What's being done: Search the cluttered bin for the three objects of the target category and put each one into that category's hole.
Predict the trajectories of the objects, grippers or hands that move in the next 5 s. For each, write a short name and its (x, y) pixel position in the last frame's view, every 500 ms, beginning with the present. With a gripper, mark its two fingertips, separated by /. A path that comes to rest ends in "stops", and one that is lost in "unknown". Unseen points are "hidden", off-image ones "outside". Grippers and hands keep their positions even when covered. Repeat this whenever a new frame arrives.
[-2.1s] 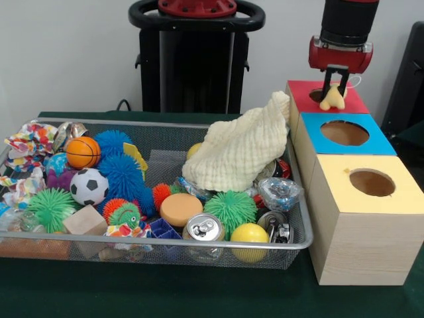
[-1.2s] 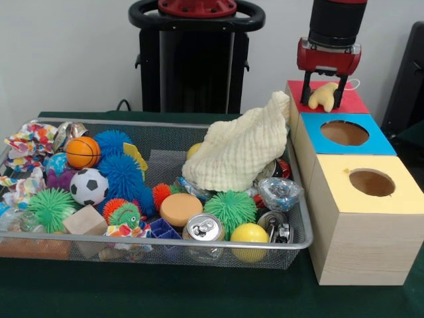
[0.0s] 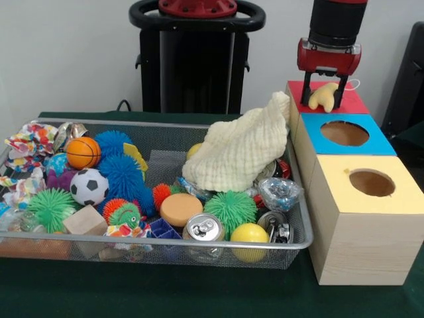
yellow plush toy: (323, 97) (313, 86) (309, 75) (312, 72) (321, 75) (321, 82) (320, 85) (320, 86) (319, 90) (322, 95) hidden
gripper: (327, 105)/(305, 103) (317, 95)/(294, 92) (313, 80)/(290, 77) (314, 80)/(292, 76) (324, 83)/(303, 80) (323, 93)/(303, 90) (323, 93)/(303, 90) (322, 93)/(302, 90) (323, 93)/(301, 89) (326, 92)/(304, 89) (327, 92)/(305, 89)

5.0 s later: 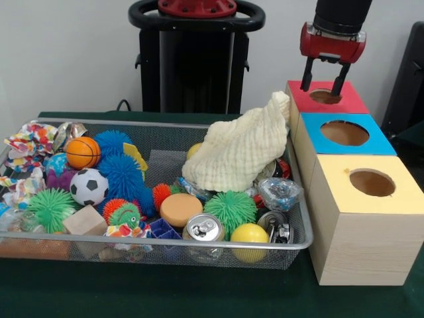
pale yellow cloth: (238, 147) (238, 147) (238, 147) (238, 147) (238, 147) (238, 147) (236, 149) (225, 151) (217, 150) (213, 150) (182, 145)
crushed red can: (273, 171) (273, 171) (273, 171) (273, 171) (273, 171) (273, 171) (273, 171) (267, 170) stops
gripper: (327, 92)/(305, 89) (328, 96)/(305, 93) (302, 117)/(278, 112) (285, 119)/(267, 116) (283, 122)/(264, 118) (286, 143)/(262, 140) (285, 151)/(263, 150) (254, 158)/(231, 156) (234, 164)/(212, 163) (232, 162)/(211, 162) (184, 151)/(162, 150)

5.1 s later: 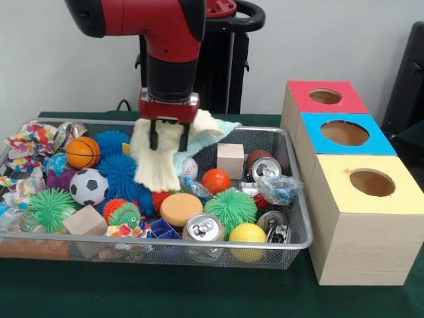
pale yellow cloth: (175, 144) (164, 142) (166, 145) (174, 147) (180, 146) stops
gripper: (177, 150)/(155, 148) (163, 149)/(142, 148) (169, 149)/(147, 149) (212, 148)/(192, 150) (222, 139)/(203, 141) (242, 124)/(222, 126) (266, 111)/(244, 113) (272, 119)/(249, 120) (289, 139)/(264, 141) (289, 173)/(262, 174) (277, 204)/(248, 204)

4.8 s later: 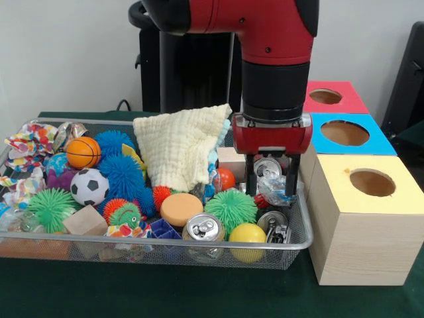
crushed gold can: (203, 237) (203, 237) (201, 237) (193, 236) (188, 235) (192, 235) (197, 236) stops
green spiky ball: (231, 211) (231, 211) (231, 211) (230, 213) (229, 213) (227, 210) (222, 203) stops
crushed red can: (265, 170) (265, 170) (265, 170) (265, 170) (265, 170) (261, 167) (252, 160) (249, 158) stops
gripper: (283, 194)/(254, 194) (268, 213)/(239, 213) (251, 225)/(225, 225) (235, 229)/(208, 229) (230, 223)/(204, 223) (234, 206)/(209, 207) (227, 176)/(205, 175) (224, 162)/(202, 160) (226, 160)/(204, 158) (217, 164)/(194, 161) (204, 169)/(179, 163)

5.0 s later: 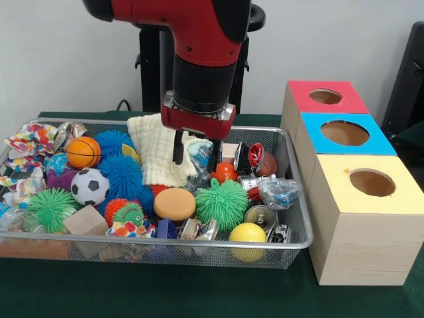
small soccer ball: (89, 187) (89, 187) (89, 187) (79, 185) (77, 184) (84, 187) stops
gripper: (204, 169)/(179, 163) (178, 187)/(152, 181) (142, 201)/(118, 195) (100, 196)/(79, 189) (92, 192)/(70, 185) (100, 195)/(78, 188) (90, 208)/(67, 199) (67, 206)/(43, 196) (32, 211)/(9, 199) (16, 230)/outside (14, 247)/outside

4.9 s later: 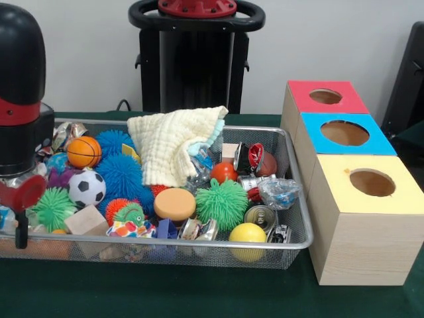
small soccer ball: (87, 189) (88, 188) (89, 188) (89, 187) (90, 187) (90, 187) (90, 187) (90, 187) (90, 187) (90, 187) (91, 181)
crushed plastic bottle: (15, 222) (15, 222) (11, 222) (18, 220) (28, 220) (28, 220) (28, 220) (26, 218) (25, 217) (21, 217) (19, 217)
gripper: (14, 243)/outside (14, 249)/outside (12, 250)/outside (23, 243)/(2, 233) (52, 237)/(29, 228) (52, 237)/(28, 228) (52, 237)/(27, 228) (53, 235)/(28, 224) (54, 233)/(30, 222) (75, 218)/(53, 207) (91, 190)/(70, 181)

